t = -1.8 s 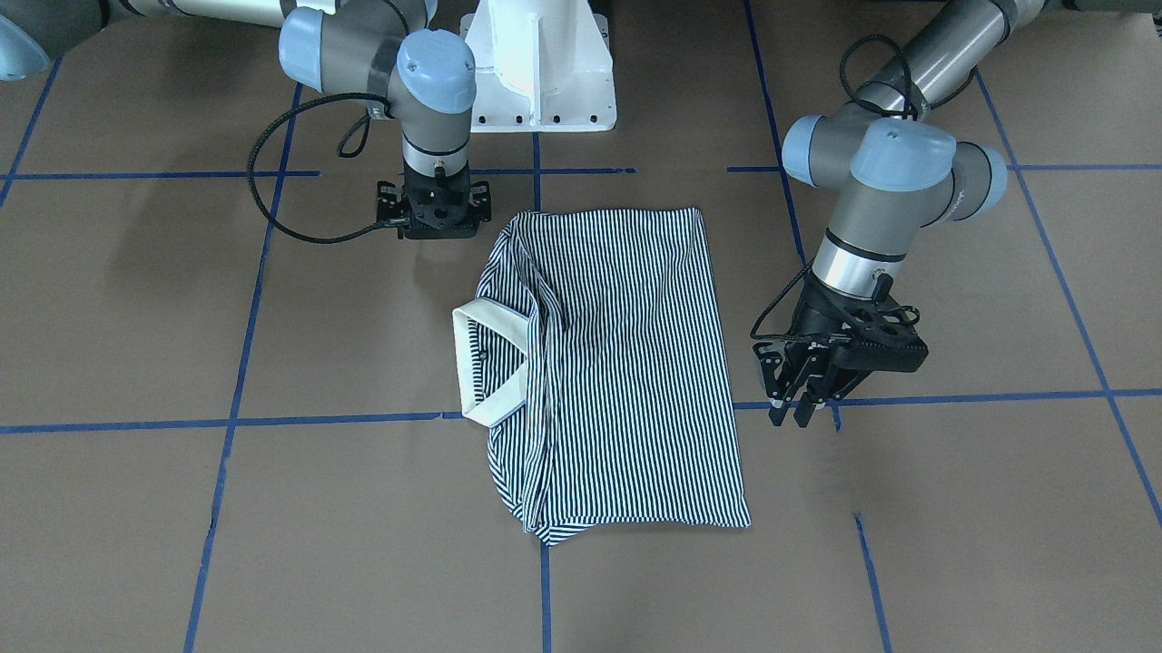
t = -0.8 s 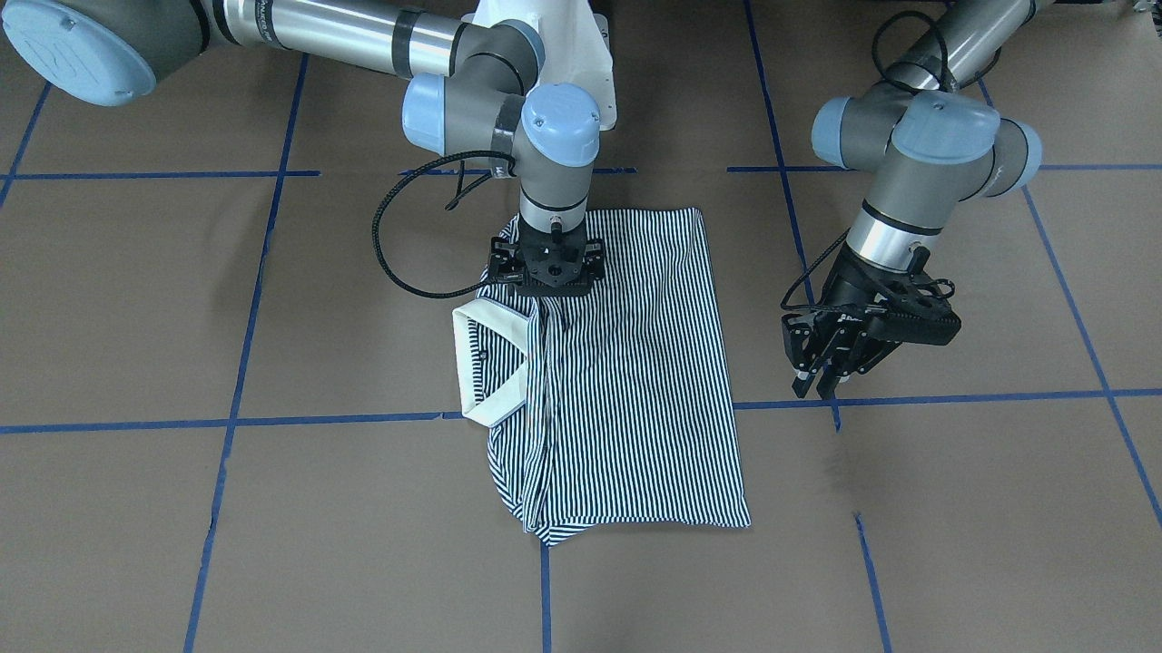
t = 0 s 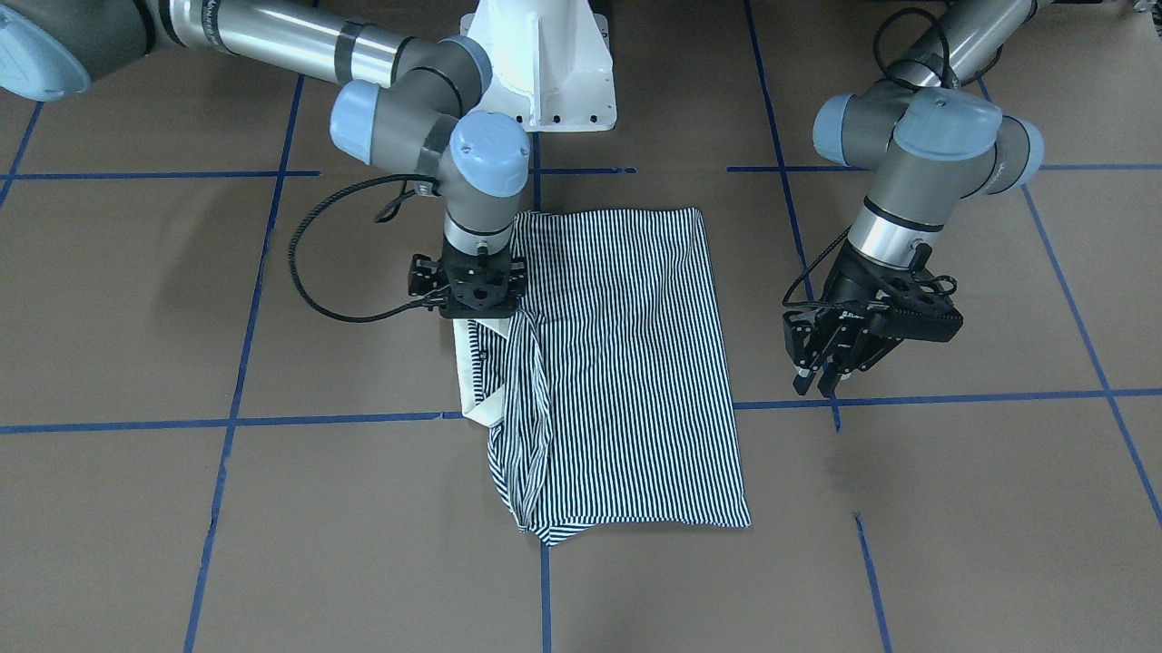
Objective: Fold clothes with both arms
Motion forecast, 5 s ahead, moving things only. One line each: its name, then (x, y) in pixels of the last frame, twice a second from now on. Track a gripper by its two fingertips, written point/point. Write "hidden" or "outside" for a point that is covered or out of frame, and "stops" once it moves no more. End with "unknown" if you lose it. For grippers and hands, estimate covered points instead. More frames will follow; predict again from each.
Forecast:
robot's left gripper: (820, 397)/(797, 395) (819, 391)/(796, 388) (824, 381)/(801, 378) (822, 380)/(799, 377) (821, 379)/(798, 376) (817, 371)/(794, 367) (816, 371)/(792, 369) (799, 370)/(784, 368) stops
robot's right gripper: (484, 307)/(421, 307) (482, 308)/(416, 310) (555, 349)/(489, 345) (545, 362)/(481, 358) (478, 367)/(413, 364) (504, 323)/(443, 312) (542, 262)/(502, 248) (532, 248)/(495, 233) stops

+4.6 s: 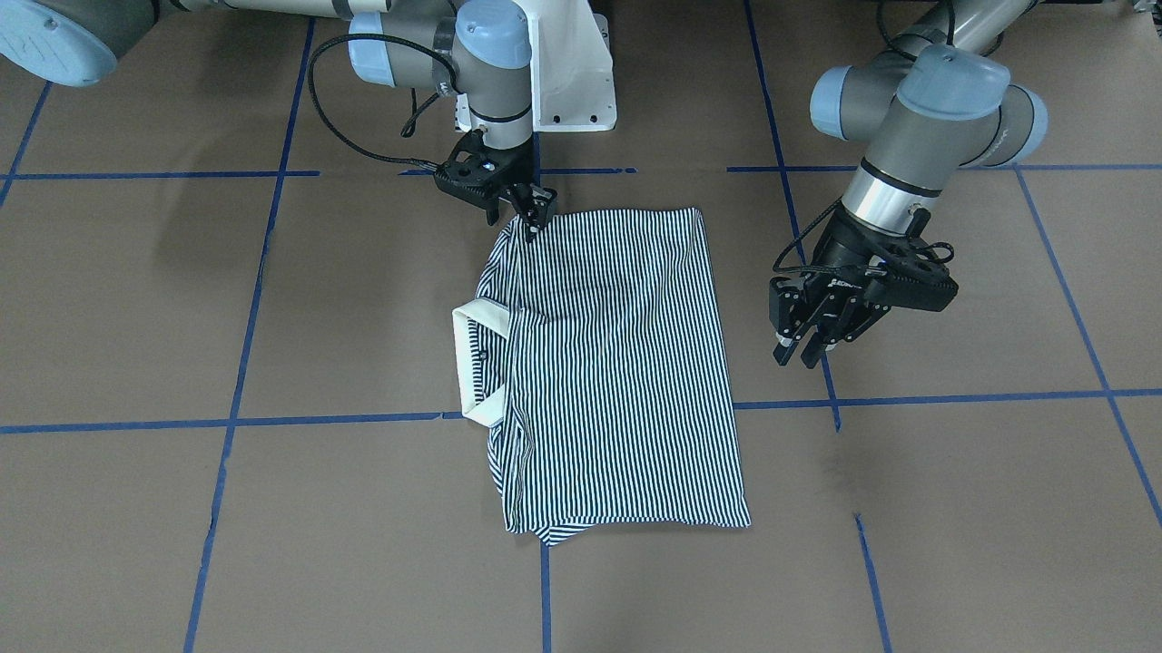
striped shirt with white collar: (606, 372) (606, 372) (606, 372) (604, 370) (595, 362) (585, 354) stops
robot's left gripper: (803, 368)/(777, 365) (804, 368)/(778, 365) (804, 366)/(777, 363) (804, 366)/(778, 363) (796, 358)/(768, 355) (705, 255)/(671, 253) (680, 197)/(642, 199) (667, 198)/(636, 201) (654, 193)/(632, 195) (647, 192)/(631, 194) (639, 191)/(627, 192)
robot's right gripper: (531, 239)/(496, 223) (535, 245)/(502, 231) (537, 242)/(512, 232) (526, 234)/(522, 233) (513, 225)/(511, 224) (488, 214)/(485, 213) (479, 213)/(477, 212) stops

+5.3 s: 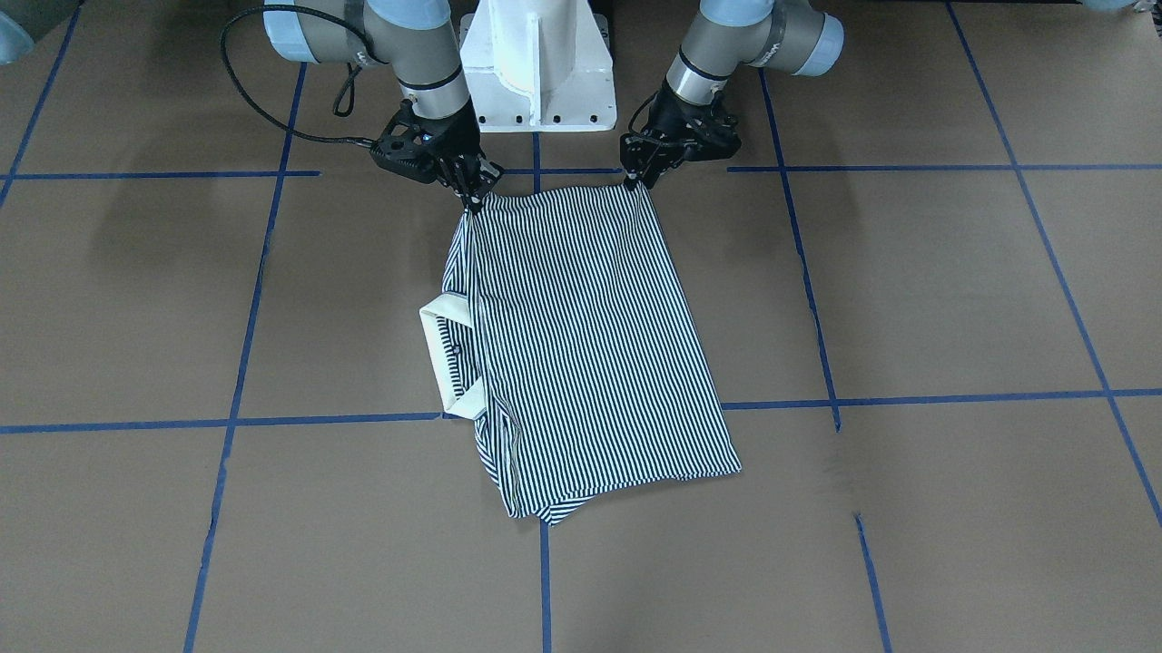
striped shirt with white collar: (581, 350) (580, 349) (578, 347) (567, 335) (548, 311) (545, 327) (550, 354) stops
robot's left gripper: (642, 191)/(627, 192) (645, 190)/(625, 192) (631, 189)/(626, 189) (621, 171)/(620, 171) (612, 135)/(611, 135) (622, 210)/(621, 210) (647, 286)/(646, 286) (691, 393)/(682, 395) (694, 397)/(669, 400) (609, 343)/(608, 343) (593, 357)/(592, 357)
robot's right gripper: (477, 212)/(474, 211) (476, 210)/(474, 209) (476, 210)/(473, 209) (464, 203)/(461, 202) (441, 159)/(439, 158) (468, 262)/(466, 261) (491, 361)/(488, 359) (507, 453)/(484, 439) (508, 480)/(450, 447) (491, 454)/(433, 426) (496, 441)/(438, 416)

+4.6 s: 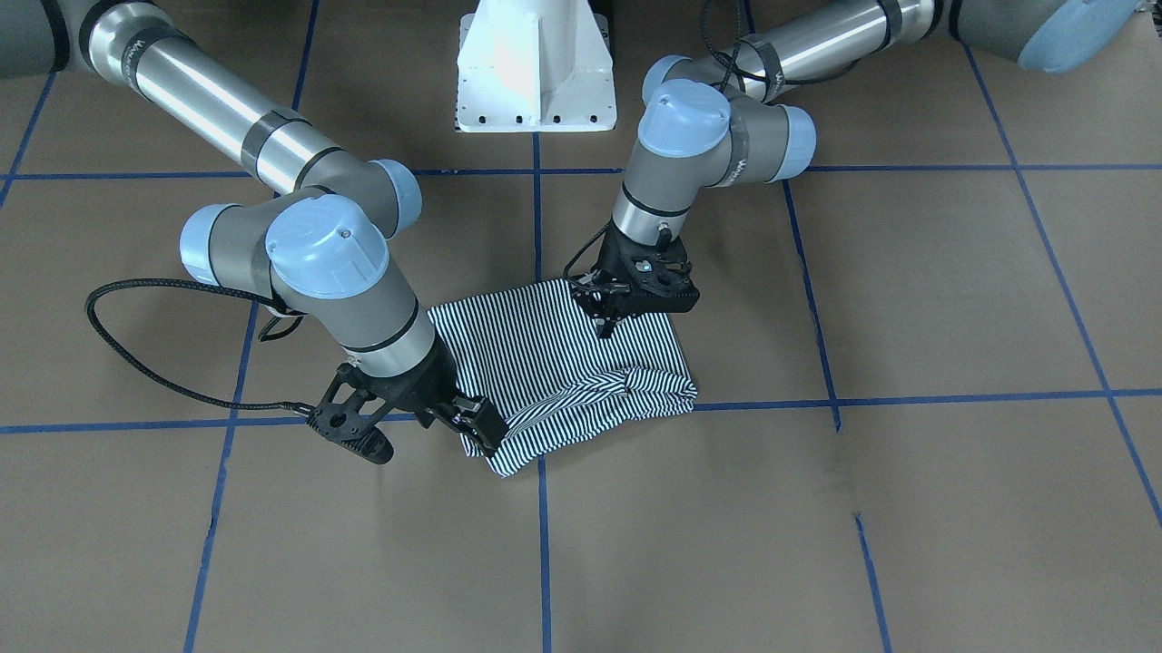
robot's left gripper: (601, 339)/(601, 339) (595, 363)/(595, 363) (640, 473)/(640, 473) (699, 509)/(699, 509) (743, 491)/(742, 490) (763, 466)/(763, 466) (797, 449)/(796, 449) (936, 454)/(936, 454) outside outside outside
robot's right gripper: (491, 451)/(433, 425) (497, 439)/(439, 414) (497, 424)/(441, 402) (533, 392)/(477, 373) (537, 383)/(517, 377) (531, 450)/(531, 450) (462, 551)/(462, 551) (216, 552)/(216, 552) outside outside outside

